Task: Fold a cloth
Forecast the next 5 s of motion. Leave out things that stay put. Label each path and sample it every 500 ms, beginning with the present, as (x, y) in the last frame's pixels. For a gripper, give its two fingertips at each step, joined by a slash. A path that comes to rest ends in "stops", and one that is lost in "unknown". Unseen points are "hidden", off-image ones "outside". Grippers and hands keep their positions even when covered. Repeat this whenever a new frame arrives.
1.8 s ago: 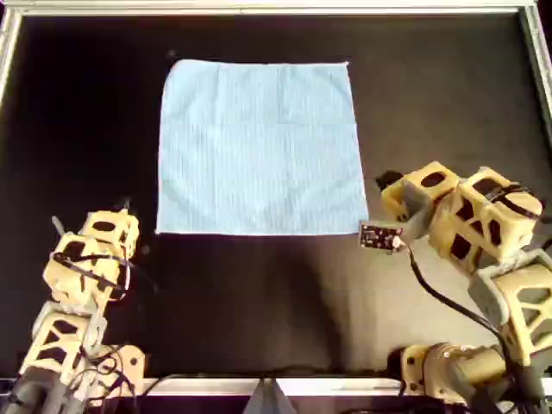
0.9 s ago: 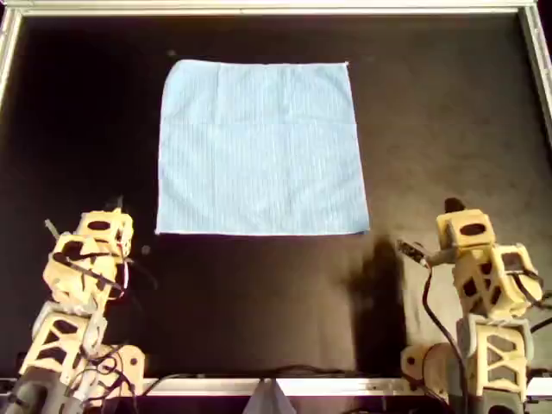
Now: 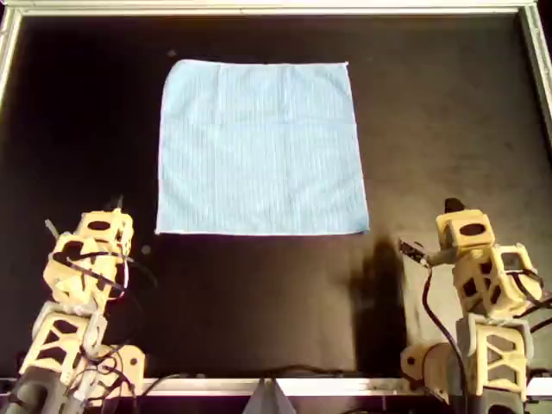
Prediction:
left gripper: (116, 197)/(122, 198) (116, 197)/(122, 198) (116, 197)/(122, 198) (114, 195)/(120, 196) (129, 212)/(135, 216) (143, 224)/(148, 233) (150, 223)/(153, 239) (154, 219)/(157, 237) (161, 214)/(163, 231) (165, 214)/(167, 228) (169, 221)/(171, 226)
right gripper: (447, 201)/(452, 199) (445, 201)/(450, 199) (441, 199)/(447, 197) (439, 200)/(445, 194) (434, 208)/(438, 199) (411, 221)/(414, 210) (378, 235)/(379, 222) (363, 235)/(363, 221) (358, 232)/(356, 217) (357, 230)/(355, 216) (357, 229)/(357, 222)

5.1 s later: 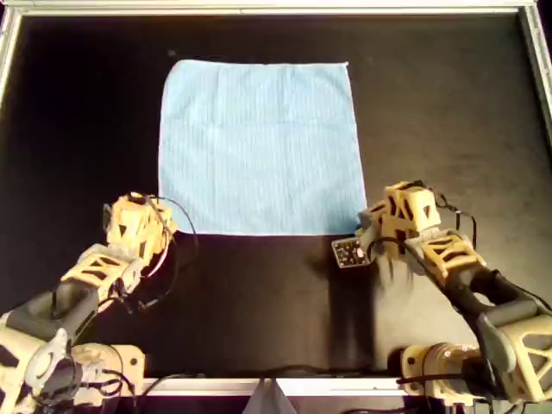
light blue cloth: (260, 150) (260, 154) (266, 167) (264, 164) (262, 148) (263, 134) (264, 127) (265, 121) stops
left gripper: (170, 223)/(172, 226) (176, 230)/(178, 234) (170, 239)/(172, 242) (167, 227)/(170, 229) (166, 185)/(169, 188) (182, 130)/(184, 133) (183, 108)/(185, 111) (175, 98)/(178, 101) (151, 103)/(156, 105) (127, 107)/(134, 110) (105, 124)/(114, 126)
right gripper: (357, 229)/(358, 224) (359, 232)/(360, 228) (367, 244)/(368, 240) (361, 229)/(363, 225) (353, 189)/(356, 184) (350, 130)/(352, 125) (348, 101)/(351, 97) (352, 86)/(356, 81) (375, 93)/(380, 86) (398, 100)/(404, 92) (416, 123)/(423, 113)

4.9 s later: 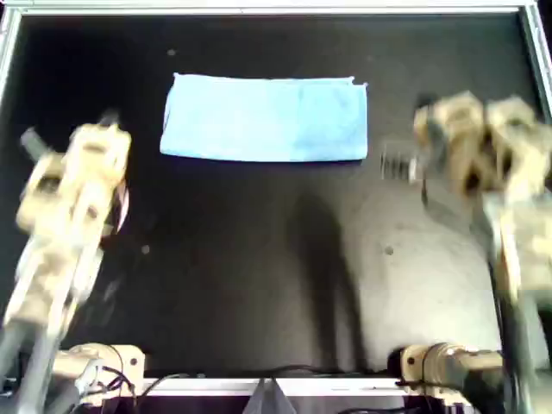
left gripper: (107, 110)/(116, 113) (96, 179)/(105, 180) (93, 185)/(103, 183) (123, 210)/(130, 210) (140, 184)/(145, 191) (156, 158)/(159, 171) (164, 145)/(166, 161) (166, 141)/(168, 157) (169, 138)/(171, 153) (170, 139)/(172, 149) (169, 147)/(171, 153)
right gripper: (416, 106)/(423, 96) (419, 193)/(425, 182) (414, 216)/(419, 205) (407, 221)/(412, 210) (386, 202)/(389, 191) (365, 183)/(366, 171) (356, 171)/(355, 158) (355, 163)/(354, 149) (353, 156)/(353, 142) (350, 152)/(350, 141) (349, 153)/(349, 145)

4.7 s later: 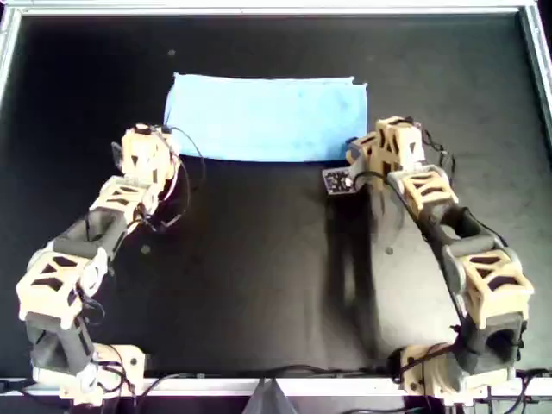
light blue cloth: (266, 119) (263, 125) (261, 132) (263, 149) (270, 174) (273, 185) stops
left gripper: (171, 141)/(172, 148) (167, 151)/(169, 156) (164, 161)/(166, 165) (166, 181)/(168, 184) (171, 206)/(174, 209) (166, 213)/(170, 217) (155, 209)/(160, 213) (143, 205)/(150, 209) stops
right gripper: (348, 152)/(348, 142) (349, 154)/(350, 147) (350, 157)/(351, 152) (355, 175)/(356, 171) (362, 205)/(364, 200) (369, 222)/(370, 217) (375, 232)/(377, 224) (381, 242)/(383, 232) (377, 237)/(377, 226) (372, 232)/(372, 221) (367, 227)/(367, 215)

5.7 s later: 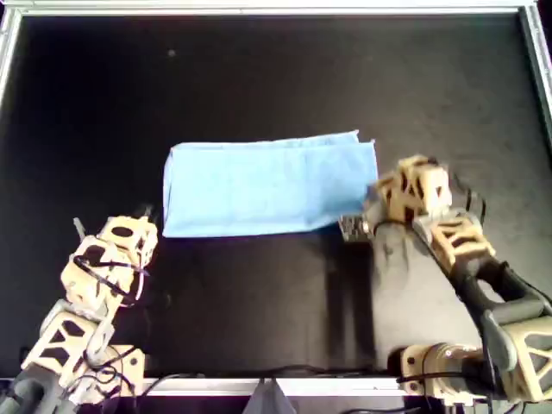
light blue cloth: (270, 185) (242, 178) (229, 184) (216, 190) stops
left gripper: (143, 205)/(150, 209) (143, 205)/(150, 209) (143, 205)/(150, 209) (143, 205)/(150, 209) (142, 204)/(149, 208) (126, 202)/(133, 204) (98, 198)/(106, 197) (86, 190)/(95, 187) (96, 214)/(103, 213) (103, 263)/(108, 265) (104, 273)/(110, 274)
right gripper: (367, 192)/(369, 188) (273, 170)/(275, 166) (223, 193)/(223, 186) (174, 216)/(172, 207) (247, 196)/(247, 187) (363, 185)/(366, 176) (434, 195)/(439, 187) (436, 214)/(441, 209) (437, 220)/(442, 217) (430, 233)/(434, 230) (428, 237)/(432, 234)

